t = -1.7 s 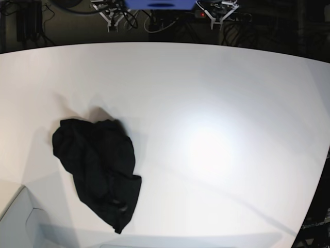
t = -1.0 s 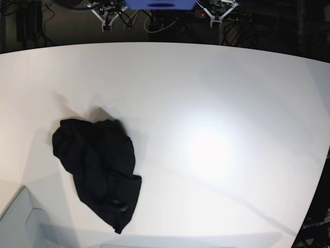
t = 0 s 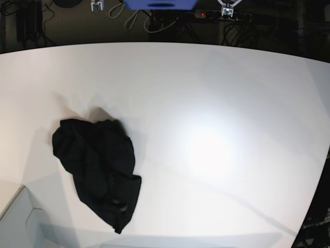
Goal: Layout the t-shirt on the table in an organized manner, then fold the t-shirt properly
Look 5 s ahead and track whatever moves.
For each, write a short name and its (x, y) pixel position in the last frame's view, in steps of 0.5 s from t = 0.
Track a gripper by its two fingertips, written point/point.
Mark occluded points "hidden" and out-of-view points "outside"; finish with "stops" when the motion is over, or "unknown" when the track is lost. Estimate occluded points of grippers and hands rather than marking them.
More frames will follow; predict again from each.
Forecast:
black t-shirt: (101, 165) (101, 165) (101, 165) (101, 165) (101, 165) (101, 166) (131, 151) (164, 136) (167, 133) (178, 128) (201, 123)
robot's left gripper: (222, 1)/(222, 1) (230, 17)/(230, 17) (240, 44)/(240, 44) (266, 61)/(266, 61) (264, 72)/(254, 72) (266, 80)/(255, 79) (265, 72)/(255, 72) (293, 70)/(283, 70) (286, 75)/(260, 77) (248, 84)/(224, 83) (230, 85)/(228, 85)
robot's right gripper: outside (68, 23)/(68, 23) (61, 77)/(61, 77) (71, 116)/(55, 114) (86, 135)/(68, 134) (76, 142)/(75, 142) (157, 164)/(156, 165) (233, 102)/(227, 106) (226, 88)/(209, 101) (188, 87)/(171, 97) (152, 97)/(134, 106)

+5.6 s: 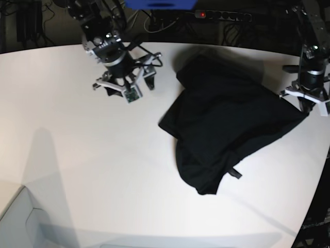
black t-shirt: (228, 116) (229, 113) (230, 113) (231, 117) (220, 144) (217, 145) (204, 156) (184, 194) (193, 227) (178, 220) (168, 180)
robot's left gripper: (303, 114)/(302, 114) (302, 99)/(301, 100) (302, 96)/(301, 97) (303, 96)/(302, 97) (320, 102)/(319, 102) (311, 92)/(310, 93) (319, 114)/(318, 114) (299, 235)/(297, 235) outside (297, 234)/(296, 234) (273, 109)/(272, 109)
robot's right gripper: (151, 91)/(133, 99) (178, 109)/(162, 119) (173, 124)/(158, 133) (177, 129)/(169, 133) (102, 152)/(101, 152) (73, 162)/(72, 162) (65, 166)/(64, 166) outside outside (25, 214)/(24, 213) (44, 133)/(43, 133)

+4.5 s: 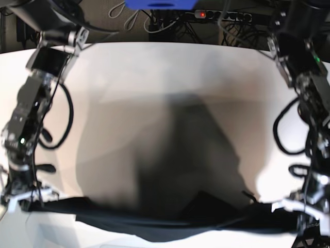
black t-shirt: (178, 220) (168, 180) (160, 154) (157, 150) (157, 150) (159, 150) (168, 144) (176, 133) (168, 139) (171, 140) (180, 137)
robot's left gripper: (297, 234)/(296, 234) (273, 109)/(272, 109) (271, 89)/(259, 89) (310, 111)/(289, 110) (263, 171)/(245, 169) (227, 160)/(210, 156) (248, 133)/(232, 128) (230, 128)/(210, 115) (237, 156)/(220, 148) (241, 149)/(224, 143) (251, 104)/(232, 96)
robot's right gripper: (25, 214)/(24, 213) (44, 133)/(43, 133) (32, 125)/(21, 119) (24, 130)/(10, 121) (121, 123)/(104, 121) (172, 102)/(156, 105) (117, 134)/(102, 134) (109, 165)/(93, 164) (126, 116)/(108, 117) (168, 75)/(152, 80) (118, 136)/(103, 137)

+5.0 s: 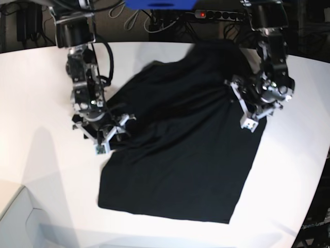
black t-shirt: (180, 137) (179, 132) (178, 129) (180, 130) (178, 127) (173, 127) (173, 127) (173, 127) (173, 129) (181, 136) (190, 142)
robot's left gripper: (251, 104)/(232, 96) (268, 146)/(247, 137) (238, 160)/(221, 155) (249, 142)/(232, 135) (265, 134)/(243, 124) (308, 92)/(287, 89) (305, 81)/(286, 79) (292, 90)/(279, 89) (284, 87)/(284, 87) (294, 82)/(293, 82) (297, 88)/(296, 88)
robot's right gripper: (118, 136)/(103, 137) (82, 157)/(65, 154) (150, 90)/(133, 92) (98, 138)/(83, 138) (89, 179)/(73, 178) (76, 118)/(60, 116) (73, 90)/(57, 88) (80, 88)/(65, 87) (75, 93)/(69, 92) (68, 138)/(66, 138) (116, 175)/(114, 175)

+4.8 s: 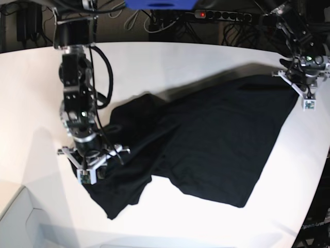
black t-shirt: (191, 142) (190, 143) (189, 143) (187, 144) (180, 150) (170, 172) (163, 209) (153, 242) (153, 208) (154, 170) (163, 147)
robot's left gripper: (297, 87)/(296, 87) (296, 88)/(295, 88) (296, 92)/(295, 92) (297, 93)/(296, 93) (305, 107)/(304, 107) (295, 184)/(295, 184) (244, 247)/(243, 246) outside (252, 189)/(251, 188) (264, 122)/(263, 121) (284, 115)/(283, 114)
robot's right gripper: (101, 175)/(99, 175) (133, 170)/(120, 172) (116, 140)/(99, 140) (117, 120)/(109, 121) (93, 144)/(91, 144) (65, 203)/(63, 203) outside outside (55, 190)/(53, 190) (64, 117)/(63, 117) (70, 90)/(68, 90)

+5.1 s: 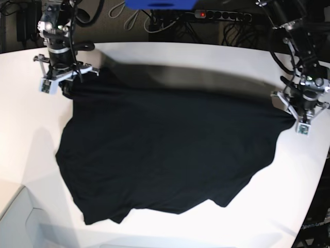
black t-shirt: (165, 145) (167, 137) (170, 130) (169, 125) (167, 123) (167, 123) (169, 122) stops
robot's left gripper: (293, 116)/(293, 116) (295, 120)/(295, 120) (286, 84)/(285, 84) (300, 85)/(289, 82) (306, 109)/(286, 104) (274, 117)/(256, 111) (282, 118)/(264, 110) (284, 103)/(266, 94) (291, 106)/(272, 99) (285, 106)/(266, 98) (283, 104)/(264, 96)
robot's right gripper: (69, 94)/(67, 93) (91, 95)/(89, 95) (92, 75)/(90, 75) (99, 59)/(88, 59) (58, 64)/(47, 61) (66, 108)/(54, 103) (87, 115)/(75, 111) (131, 113)/(118, 119) (87, 88)/(74, 90) (96, 87)/(83, 91) (97, 85)/(86, 88)

